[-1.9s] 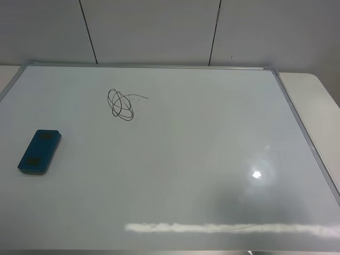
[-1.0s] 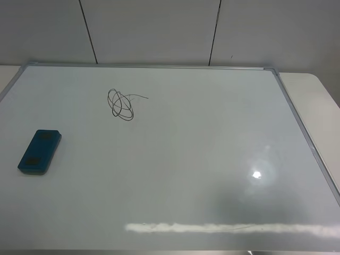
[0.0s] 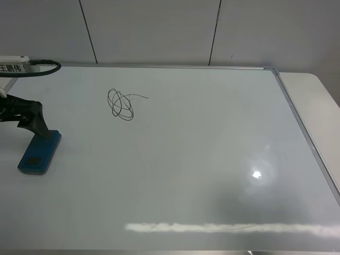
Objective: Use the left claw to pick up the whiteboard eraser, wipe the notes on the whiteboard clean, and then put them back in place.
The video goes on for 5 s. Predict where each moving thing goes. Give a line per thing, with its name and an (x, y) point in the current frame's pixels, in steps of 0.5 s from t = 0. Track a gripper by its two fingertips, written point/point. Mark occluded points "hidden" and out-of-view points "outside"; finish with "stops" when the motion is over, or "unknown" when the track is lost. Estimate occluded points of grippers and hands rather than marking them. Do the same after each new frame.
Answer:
blue whiteboard eraser: (40, 152) (40, 152) (40, 152) (40, 152) (43, 148) (56, 132) (68, 116) (108, 110) (139, 117) (111, 104) (111, 99)
black robot gripper: (50, 138)/(0, 139) (59, 144)/(13, 146) (60, 148)/(15, 149) (59, 155)/(16, 154) (60, 151)/(19, 149) (70, 135)/(36, 132) (80, 120)/(54, 116) (118, 116)/(97, 110) (147, 123)/(129, 116) (119, 109)/(100, 103) (119, 103)/(101, 98)

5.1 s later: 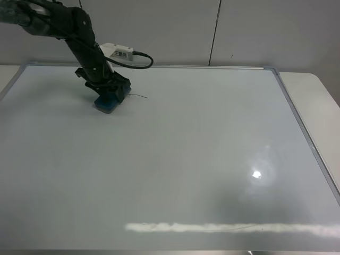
blue whiteboard eraser: (113, 98) (105, 94) (97, 90) (101, 90) (104, 61) (45, 96) (41, 119) (40, 137) (45, 141) stops
black robot gripper: (121, 103)/(103, 97) (113, 99)/(95, 94) (106, 95)/(88, 91) (109, 95)/(91, 90) (115, 67)/(94, 61) (58, 101)/(32, 97) (55, 124)/(29, 120) (54, 142)/(24, 140) (59, 138)/(16, 137) (50, 107)/(1, 107) outside

